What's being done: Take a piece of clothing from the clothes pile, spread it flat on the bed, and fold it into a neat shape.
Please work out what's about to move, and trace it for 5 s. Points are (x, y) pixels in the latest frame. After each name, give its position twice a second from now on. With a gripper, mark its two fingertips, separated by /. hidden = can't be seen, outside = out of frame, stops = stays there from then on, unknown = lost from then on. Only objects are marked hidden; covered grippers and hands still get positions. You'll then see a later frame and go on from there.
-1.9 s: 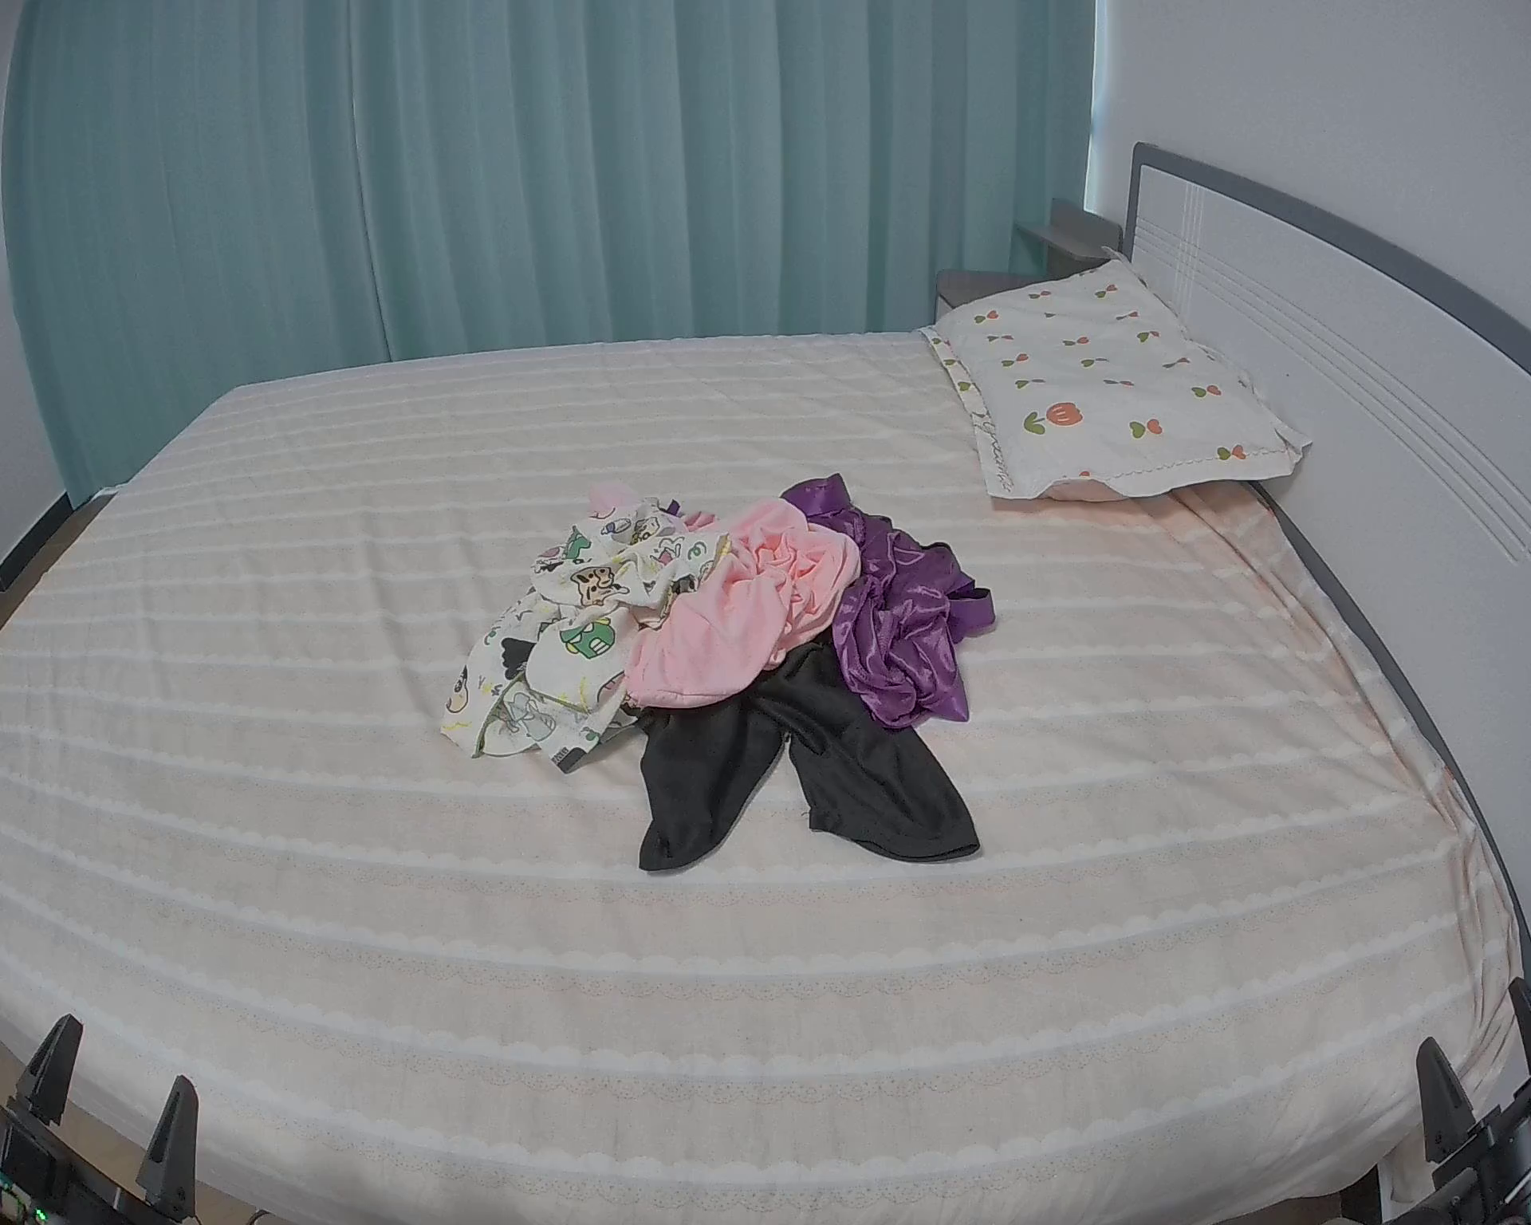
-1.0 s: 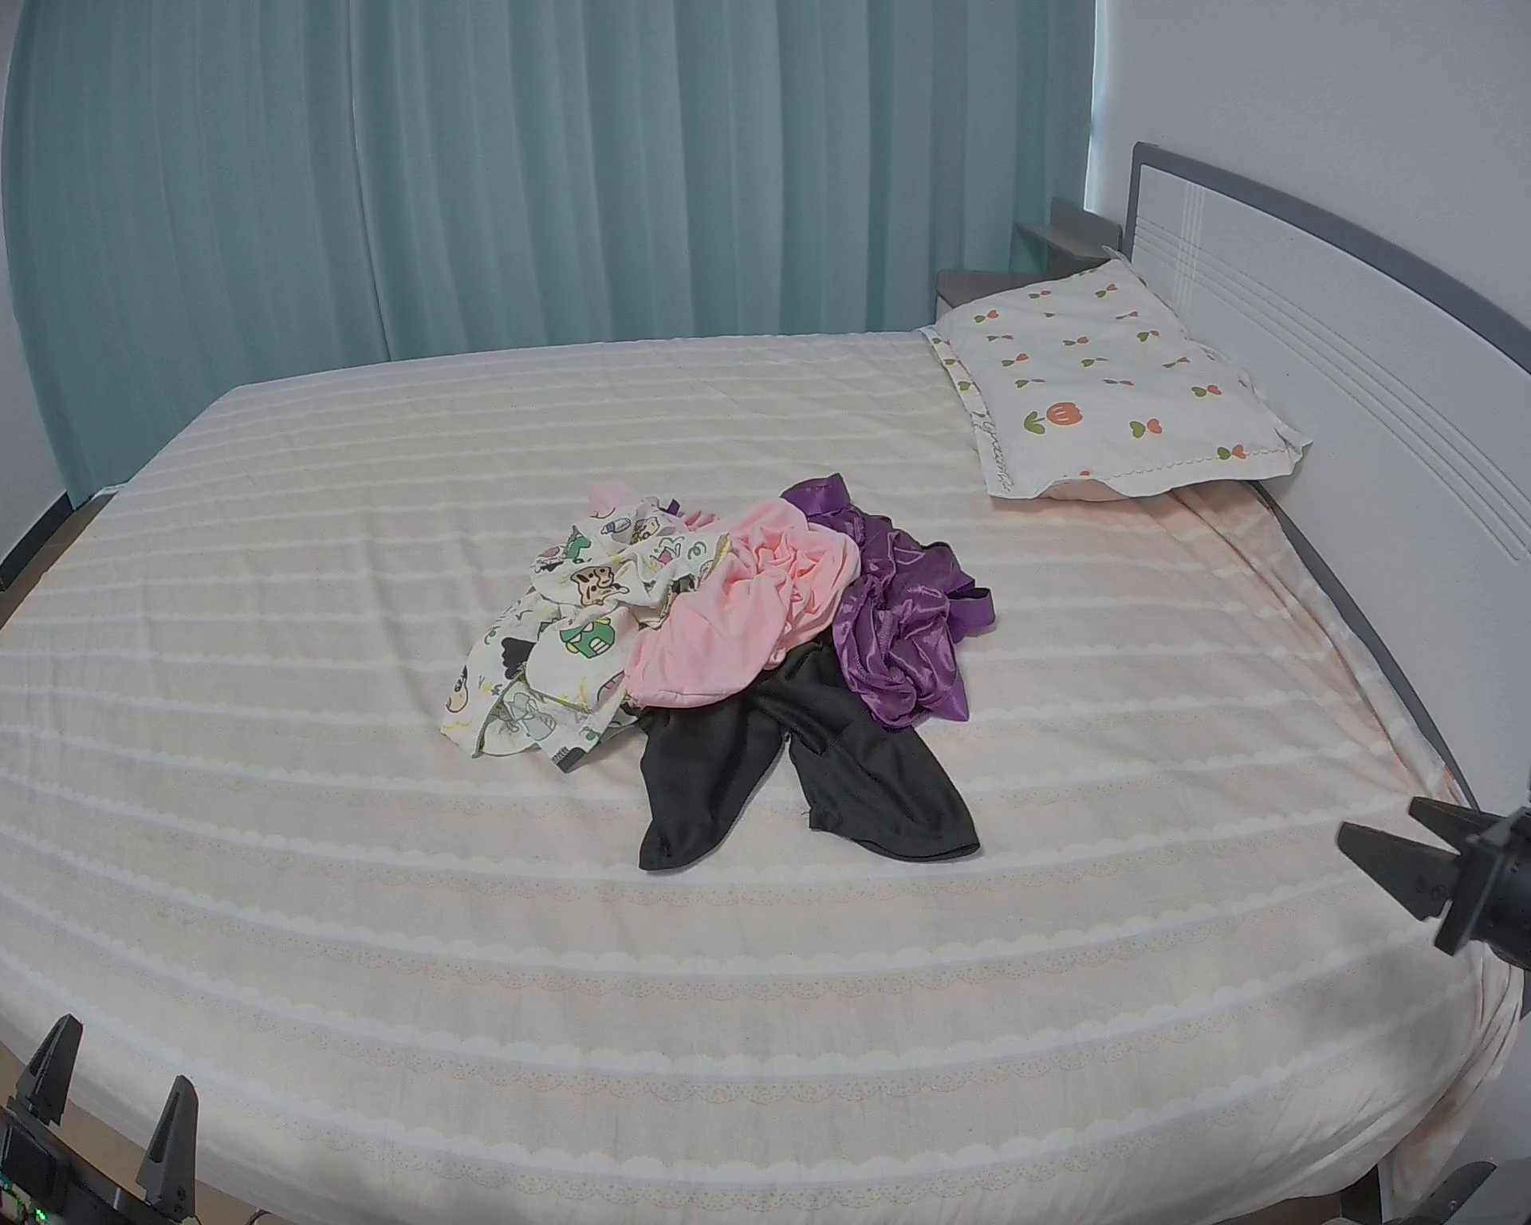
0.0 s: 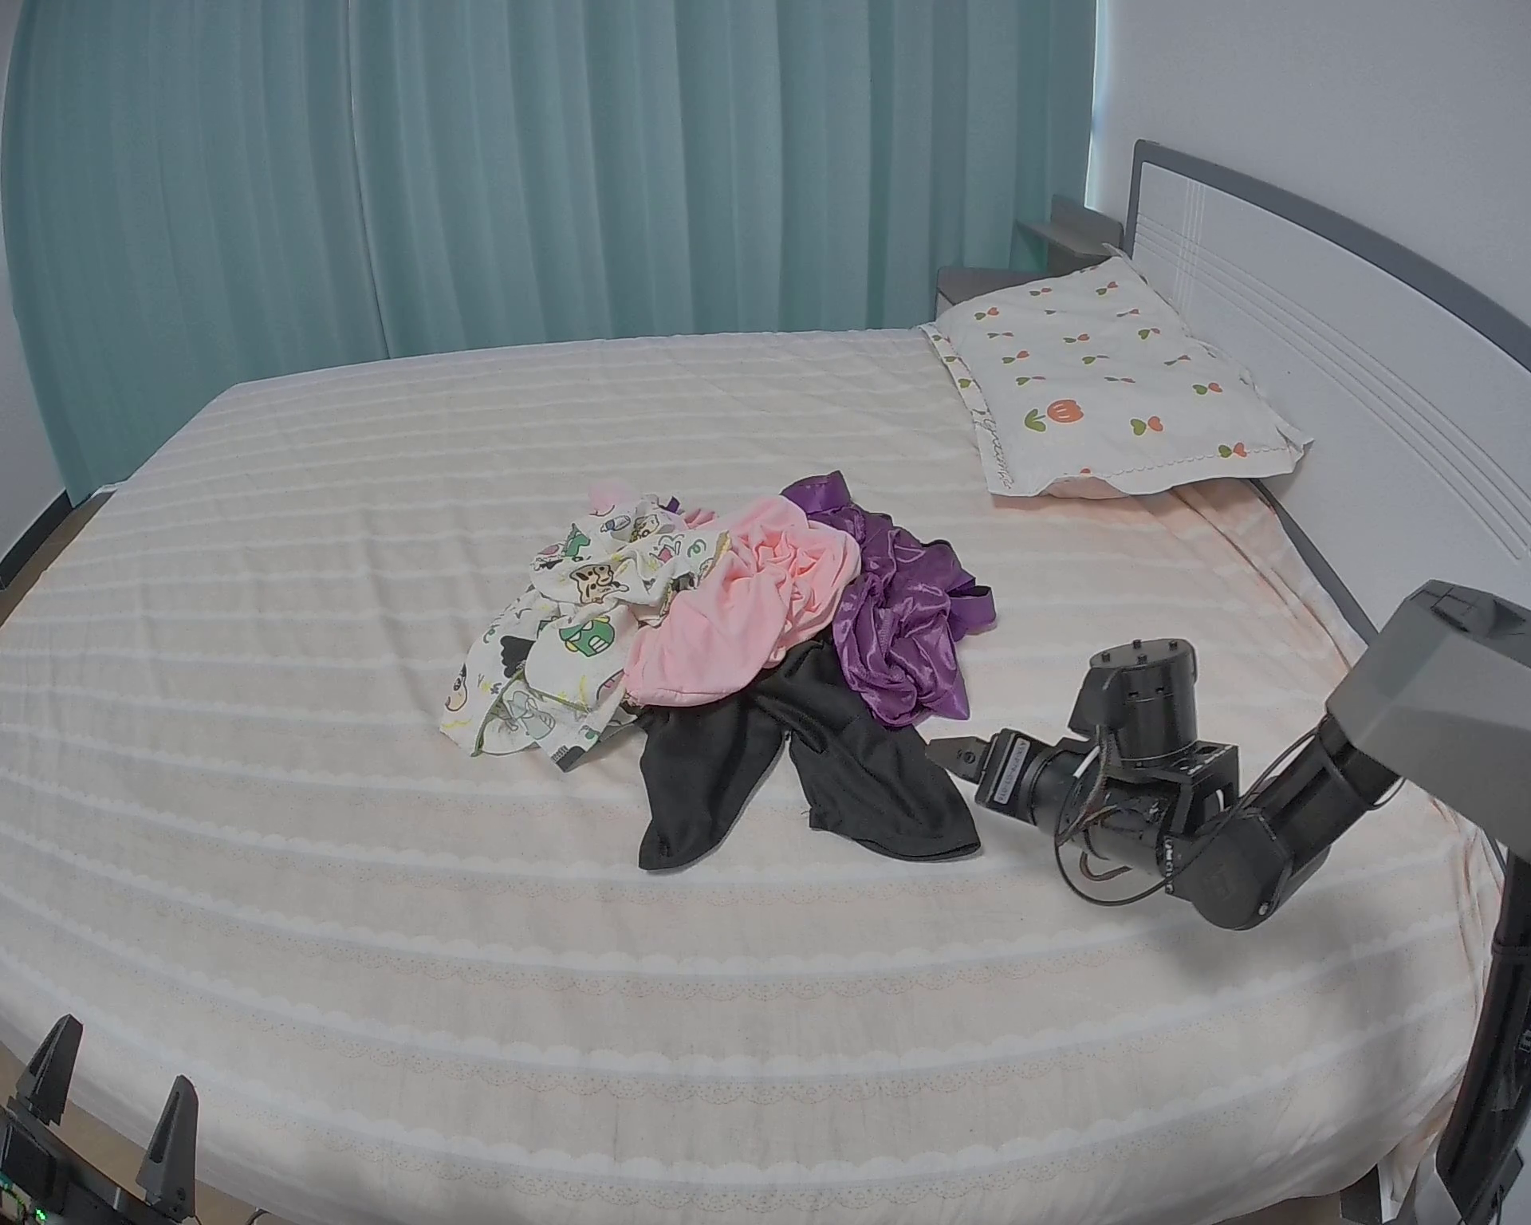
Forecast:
black T-shirt: (799, 727) (799, 727) (798, 727) (799, 733) (810, 742) (820, 749) stops
robot's left gripper: (76, 1021)/(184, 1081) (76, 1021)/(184, 1081) (76, 1021)/(184, 1081) (76, 1021)/(184, 1081) (72, 1016)/(186, 1082) (16, 903)/(106, 953) (210, 851)/(321, 870) (478, 848)/(604, 839) (655, 842)/(774, 825) (635, 822)/(752, 802) (630, 815)/(744, 793)
robot's right gripper: (938, 738)/(1031, 778) (874, 762)/(968, 794) (866, 795)/(885, 800) (926, 827)/(931, 829) (965, 844)/(969, 847) (979, 855)/(983, 858) stops

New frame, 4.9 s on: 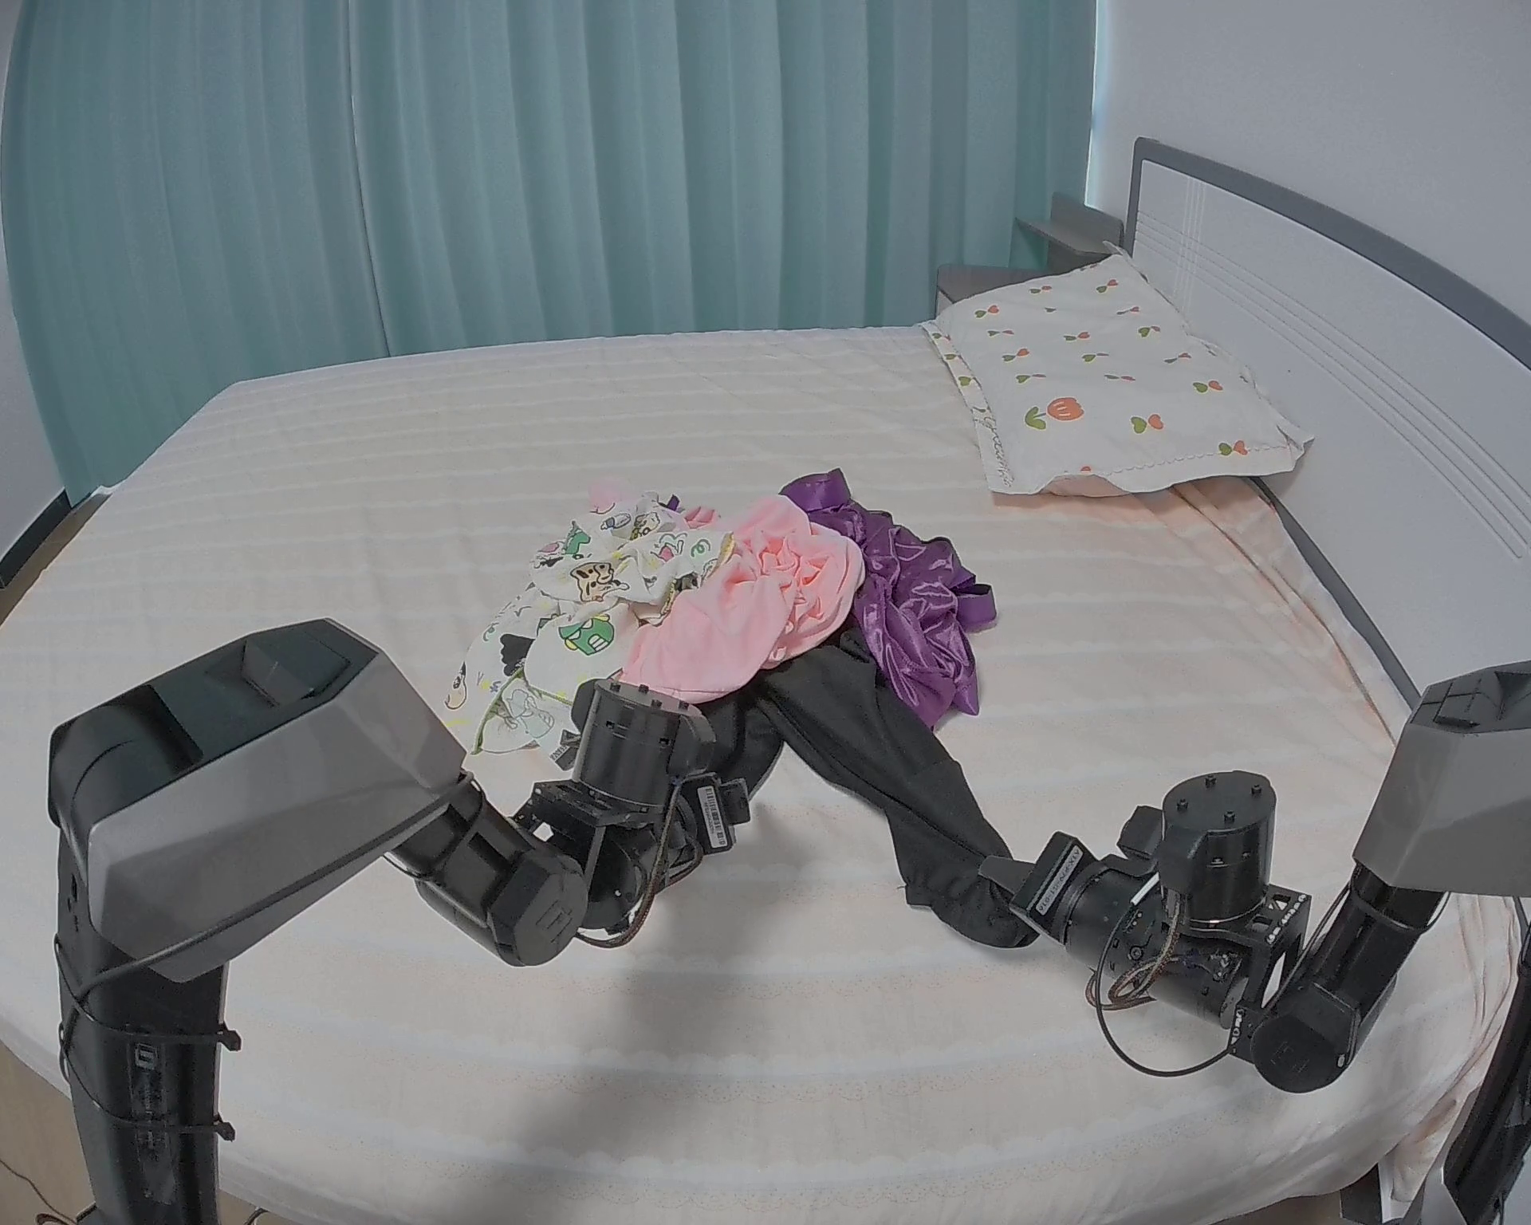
black T-shirt: (820, 749) (823, 749) (838, 738) (837, 749) (811, 790) (816, 801) (834, 793) (835, 787) (847, 785) (837, 797) (849, 814)
robot's left gripper: (623, 811)/(737, 788) (688, 816)/(699, 813) (658, 736)/(665, 733) (530, 489)/(539, 482) (491, 584)/(499, 578) (511, 704)/(518, 698) (525, 801)/(532, 796) (516, 797)/(522, 792) (486, 766)/(493, 760) (471, 744)/(478, 738) (457, 725)/(463, 719)
robot's right gripper: (991, 857)/(995, 861) (988, 858)/(992, 861) (997, 770)/(1000, 774) (1137, 458)/(1138, 463) (1129, 511)/(1130, 516) (1115, 590)/(1117, 595) (1106, 638)/(1108, 642) (1109, 648)/(1110, 652) (1113, 635)/(1115, 639) (1081, 632)/(1083, 636) (1069, 614)/(1071, 618)

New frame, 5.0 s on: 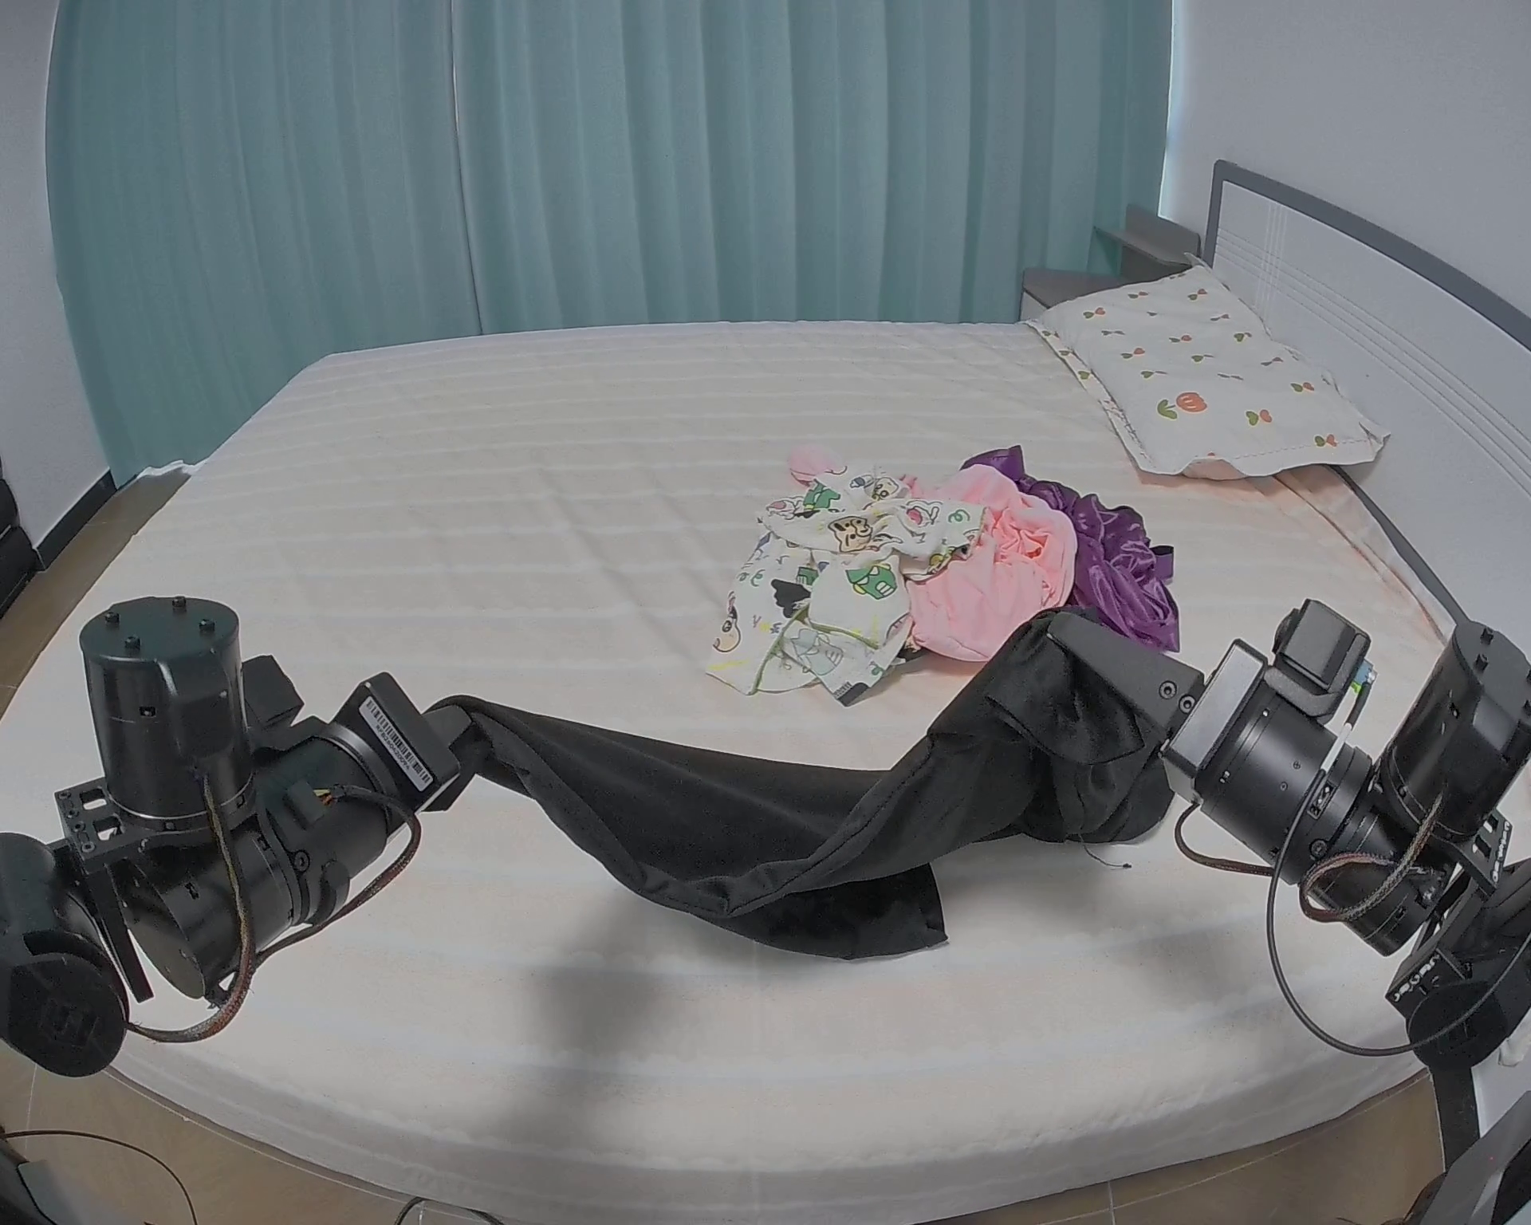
black T-shirt: (849, 814) (856, 818) (862, 822) (864, 837) (861, 848) (850, 861) (841, 793) (838, 703) (827, 799) (826, 876) (826, 912)
robot's left gripper: (457, 725)/(463, 719) (446, 715)/(452, 709) (444, 709)/(450, 703) (446, 717)/(451, 710) (470, 753)/(475, 746) (523, 835)/(530, 830) (332, 530)/(335, 518) (406, 438)/(411, 427) (521, 514)/(526, 506) (563, 605)/(568, 598) (512, 679)/(579, 586)
robot's right gripper: (1069, 614)/(1071, 618) (1064, 610)/(1066, 614) (1070, 607)/(1071, 611) (1088, 613)/(1090, 617) (1108, 702)/(1110, 705) (1066, 850)/(1067, 850) (1376, 267)/(1367, 276) (1190, 153)/(1188, 161) (1058, 369)/(1060, 374) (1027, 482)/(1030, 487) (1012, 536)/(1072, 599)

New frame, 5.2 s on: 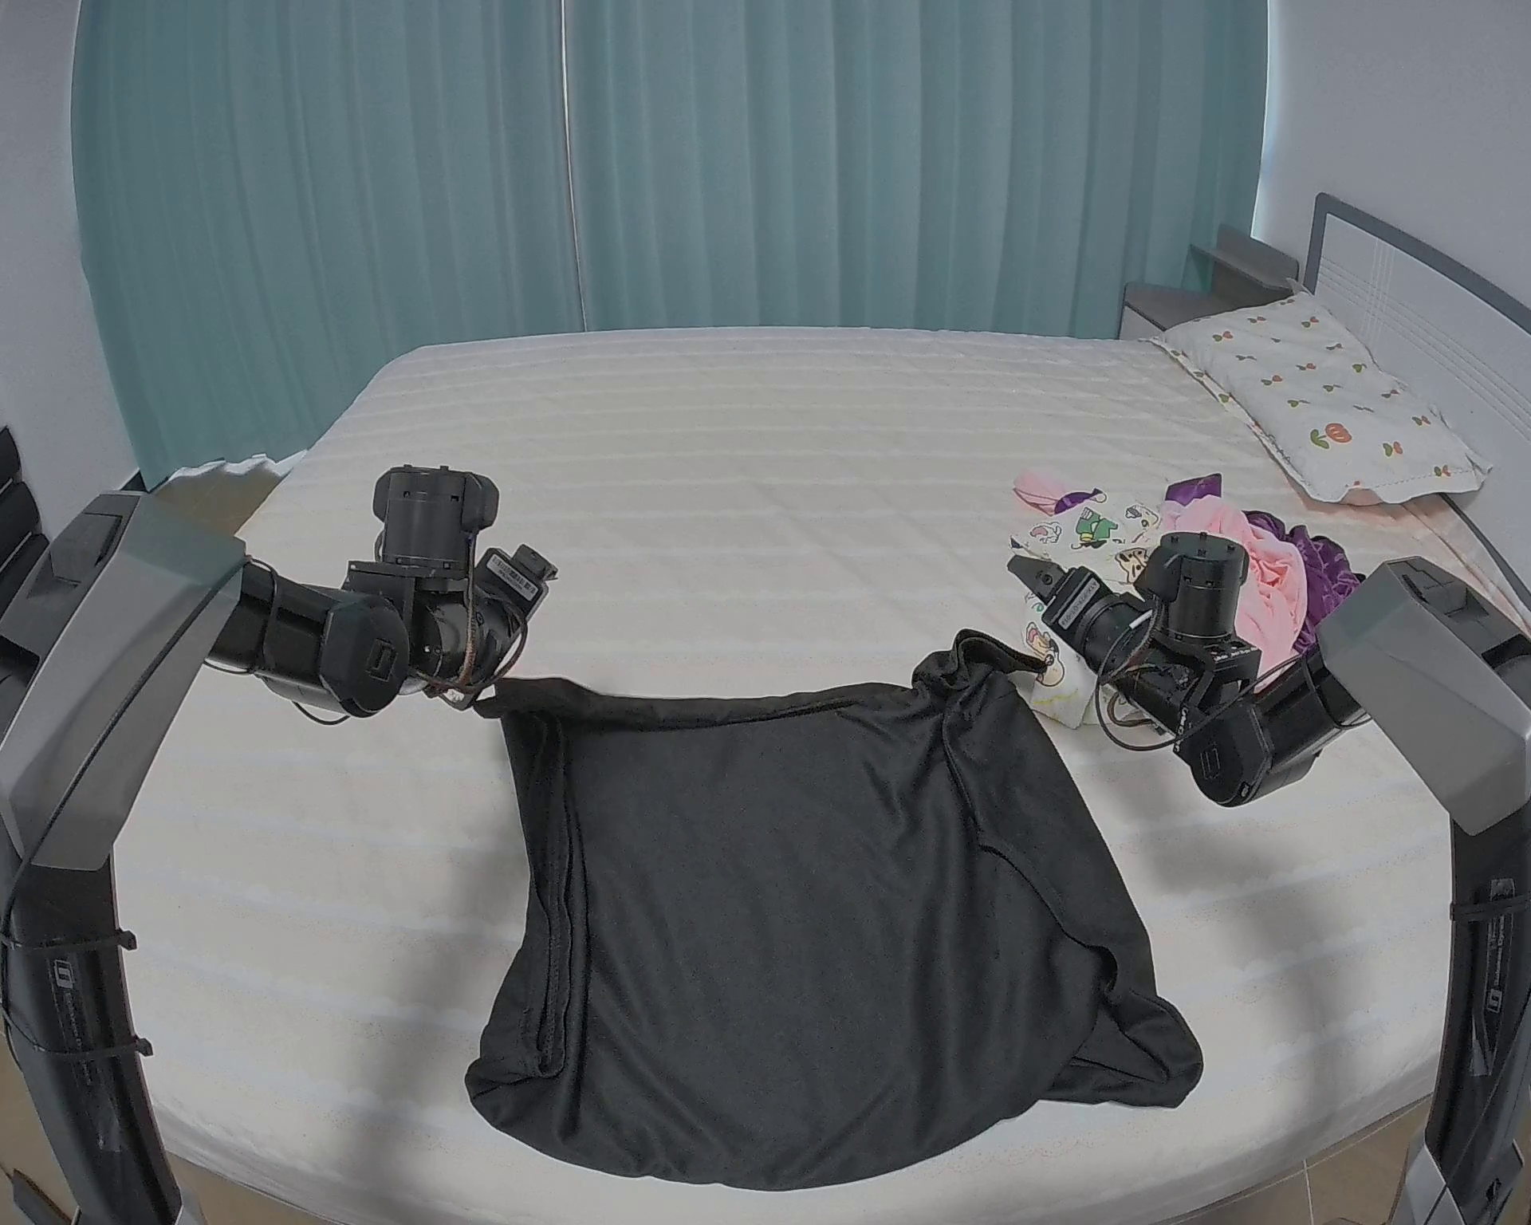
black T-shirt: (825, 919) (825, 923) (825, 924) (825, 924) (825, 924) (829, 923) (840, 922) (849, 924) (849, 913) (849, 870) (849, 865)
robot's left gripper: (489, 669)/(552, 576) (470, 639)/(534, 543) (450, 770)/(515, 669) (445, 818)/(500, 706) (444, 816)/(498, 702) (450, 825)/(505, 711) (457, 841)/(513, 728) (462, 867)/(518, 754) (462, 930)/(523, 818) (469, 955)/(549, 858) (491, 987)/(603, 928)
robot's right gripper: (1019, 557)/(1082, 619) (983, 623)/(1059, 672) (945, 708)/(1036, 735) (945, 758)/(1027, 771) (1002, 768)/(1007, 769) (1097, 738)/(1101, 740) (1181, 707)/(1184, 710) (1169, 670)/(1218, 736) (1174, 762)/(1227, 832) (1177, 825)/(1232, 894) (1179, 827)/(1232, 896)

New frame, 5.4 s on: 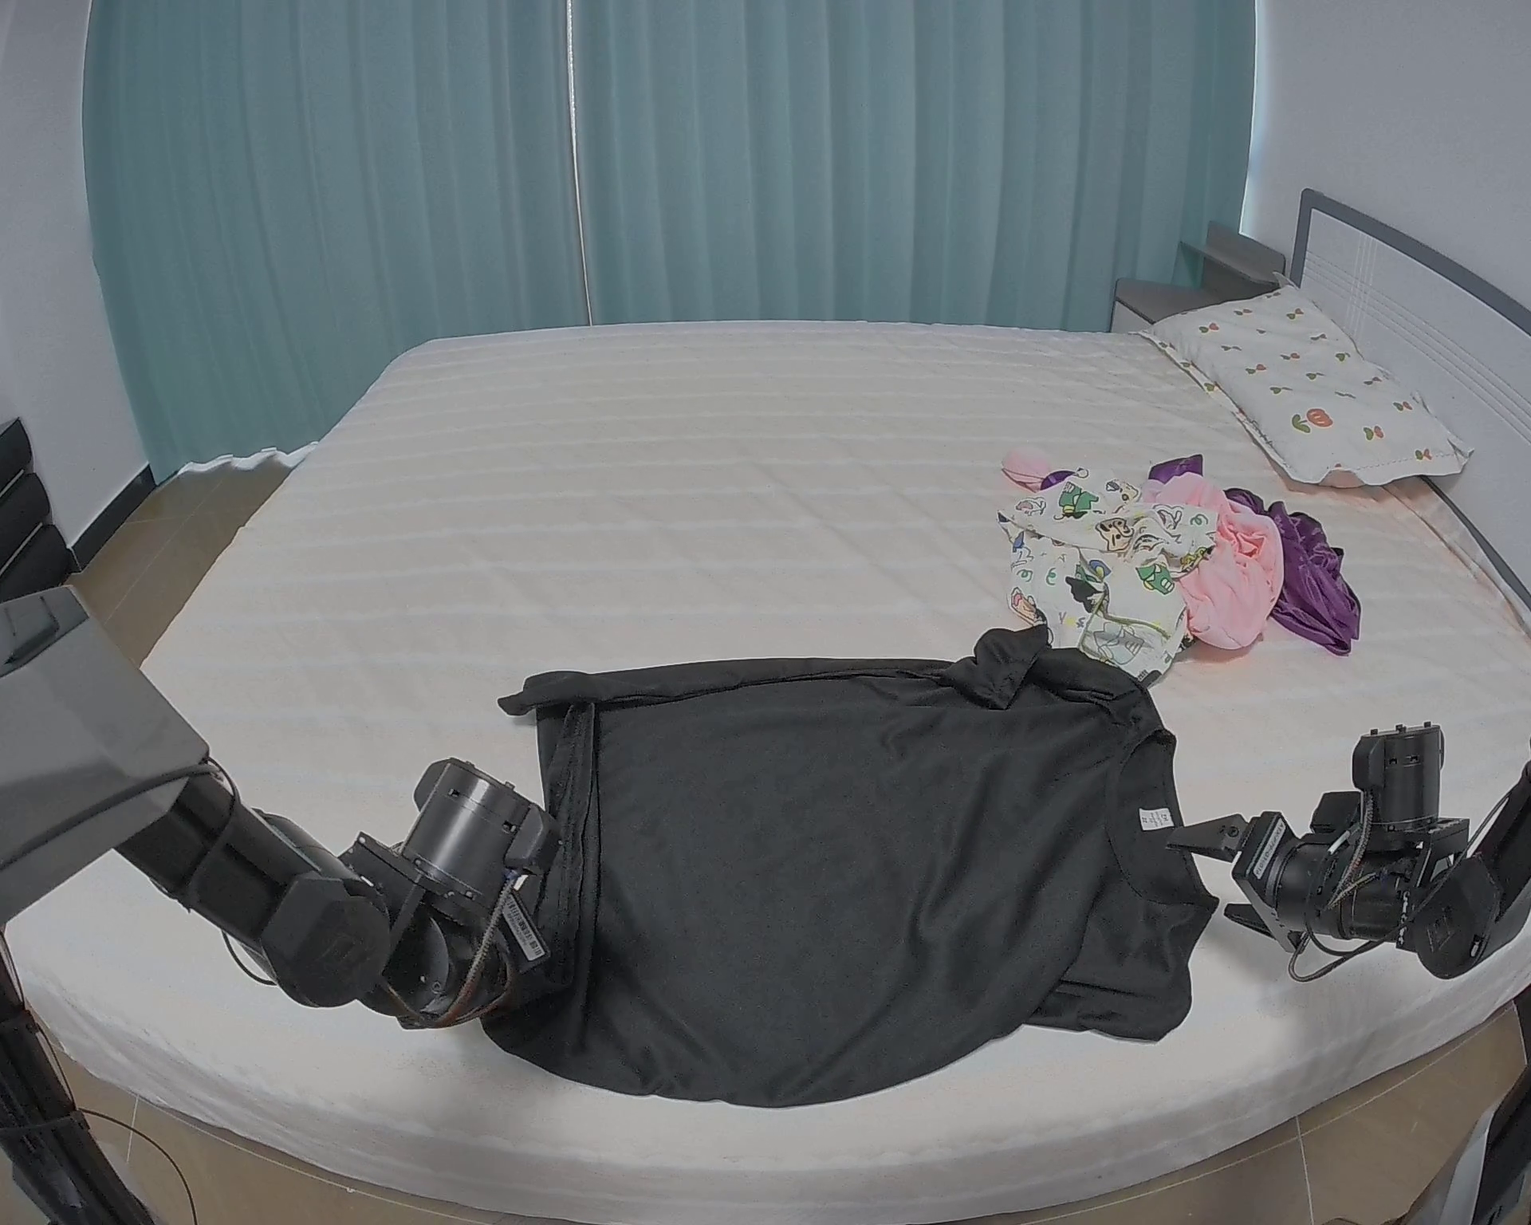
black T-shirt: (849, 861) (837, 861) (828, 860) (820, 857) (825, 833) (825, 805) (815, 786) (811, 773) stops
robot's left gripper: (488, 959)/(494, 956) (415, 966)/(421, 963) (364, 976)/(369, 972) (361, 984)/(366, 980) (362, 952)/(367, 948) (370, 856)/(374, 851) (379, 833)/(382, 827) (388, 824)/(391, 819) stops
robot's right gripper: (1176, 833)/(1230, 902) (1172, 836)/(1226, 904) (1170, 842)/(1225, 909) (1146, 902)/(1208, 958) (1154, 894)/(1158, 897) (1155, 751)/(1158, 755) (1131, 683)/(1134, 687) (1113, 646)/(1120, 657) (1108, 649)/(1149, 713) (1068, 810)/(1119, 838) (999, 848)/(1059, 850)

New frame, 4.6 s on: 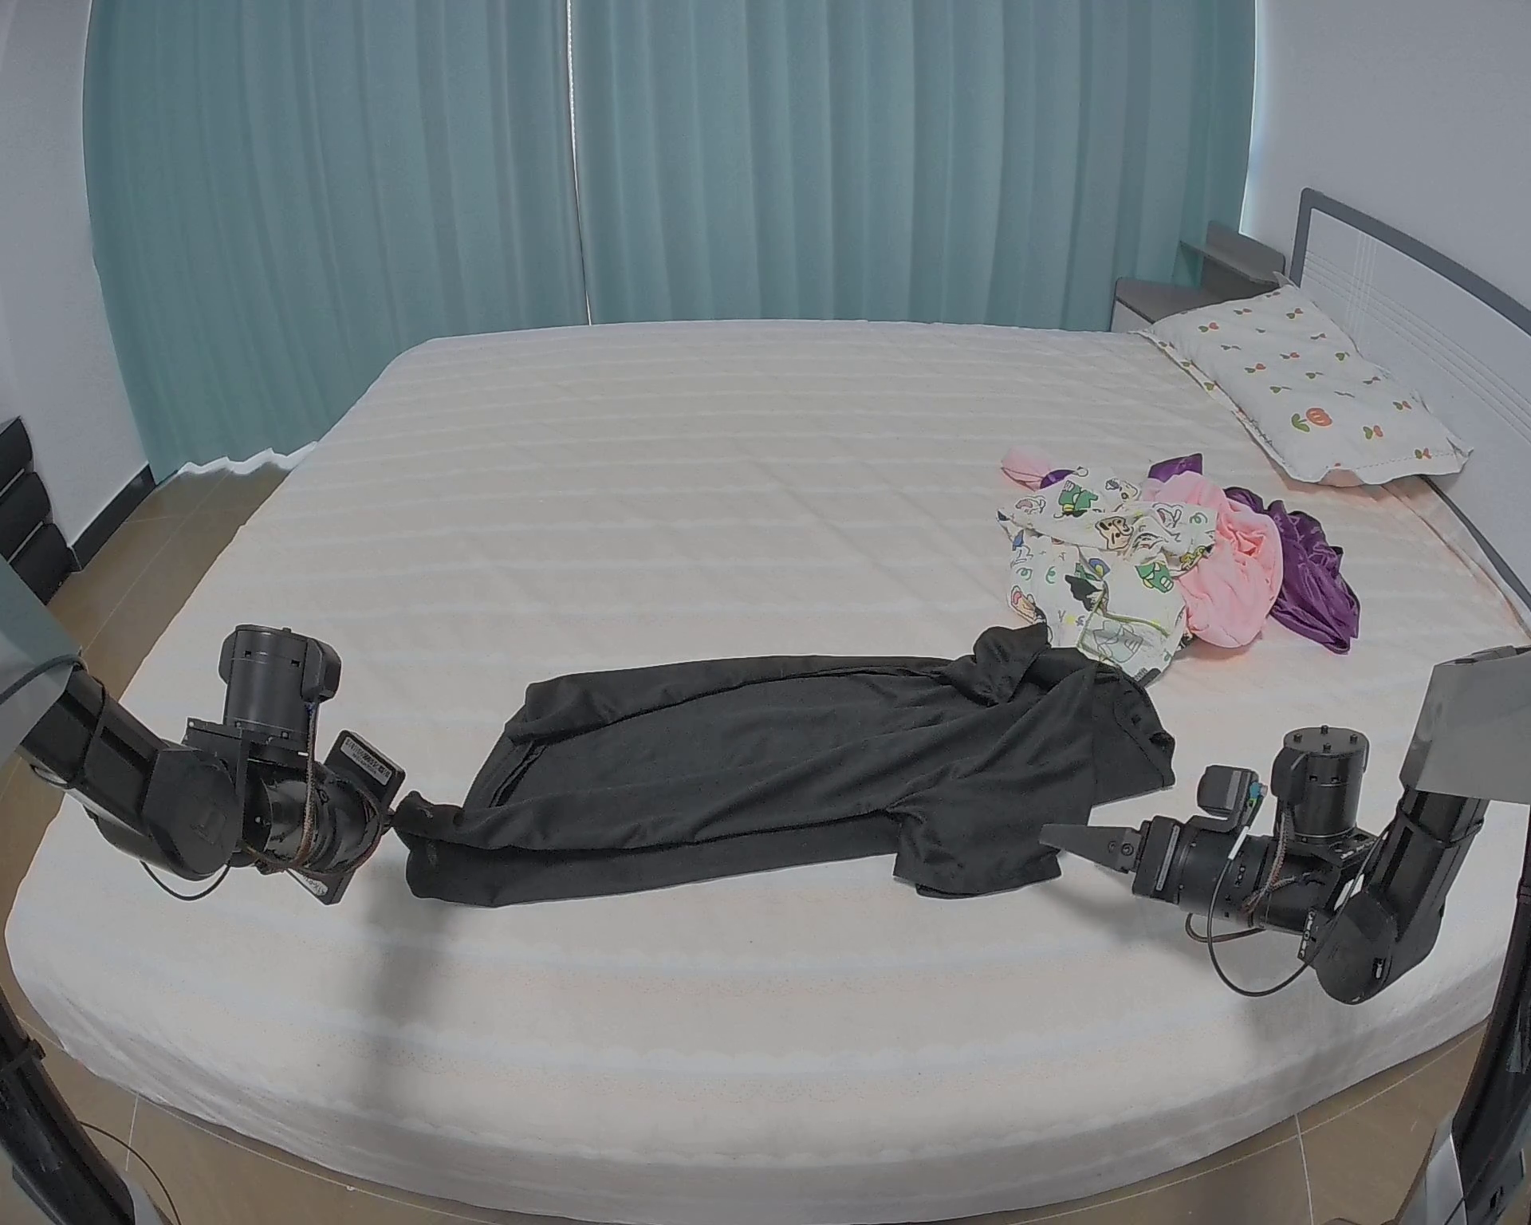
black T-shirt: (809, 775) (809, 775) (809, 775) (815, 785) (828, 814) (836, 857) (841, 880) (842, 883) (865, 885) (895, 888) (897, 941)
robot's left gripper: (390, 822)/(393, 816) (390, 823)/(393, 817) (390, 823)/(394, 817) (388, 828)/(392, 822) (384, 875)/(388, 870) (381, 996)/(386, 992) (383, 1065)/(413, 1049) (368, 1031)/(469, 964) (390, 968)/(480, 885) (393, 959)/(475, 870) (418, 953)/(497, 857)
robot's right gripper: (1051, 823)/(1105, 843) (998, 849)/(1058, 850) (1008, 844)/(1068, 845) (1067, 878)/(1070, 878) (1175, 953)/(1178, 954) (1210, 1023)/(1214, 1023) (1223, 1053)/(1233, 1051) (1218, 948)/(1273, 974) (1223, 860)/(1268, 913) (1211, 881)/(1258, 934) (1208, 888)/(1255, 940)

